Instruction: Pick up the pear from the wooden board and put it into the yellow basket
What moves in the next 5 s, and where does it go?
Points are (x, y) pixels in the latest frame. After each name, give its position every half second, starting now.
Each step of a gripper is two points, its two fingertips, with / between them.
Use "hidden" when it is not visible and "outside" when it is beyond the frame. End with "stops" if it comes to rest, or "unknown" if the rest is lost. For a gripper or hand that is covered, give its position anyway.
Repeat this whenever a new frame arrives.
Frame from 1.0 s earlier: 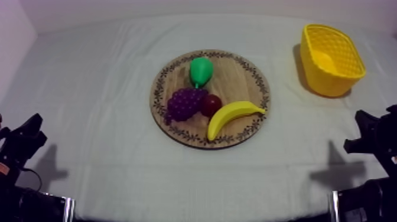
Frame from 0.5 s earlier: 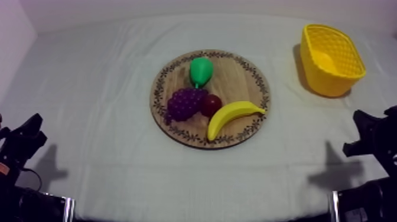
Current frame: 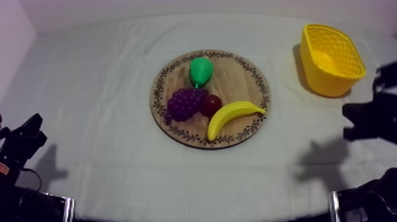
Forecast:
green pear: (201, 71) (201, 71) (201, 71) (201, 71) (201, 71) (201, 71) (221, 52) (247, 29) (273, 5) (328, 9) (329, 47)
robot's right gripper: (347, 105)/(347, 105) (316, 35)/(316, 35) (239, 5)/(239, 5) (200, 10)/(223, 6) (181, 43)/(216, 34) (183, 67)/(214, 60) (187, 74)/(212, 67) (193, 39)/(220, 33) outside (323, 2)/(346, 7) (320, 39)/(343, 41)

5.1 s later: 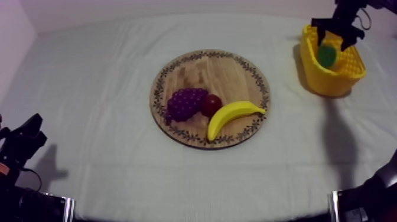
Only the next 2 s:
green pear: (326, 56) (328, 59) (330, 62) stops
robot's right gripper: (316, 44)/(342, 45) (335, 22)/(360, 26) (364, 7)/(372, 10) (375, 70)/(375, 70) (359, 116)/(360, 116)

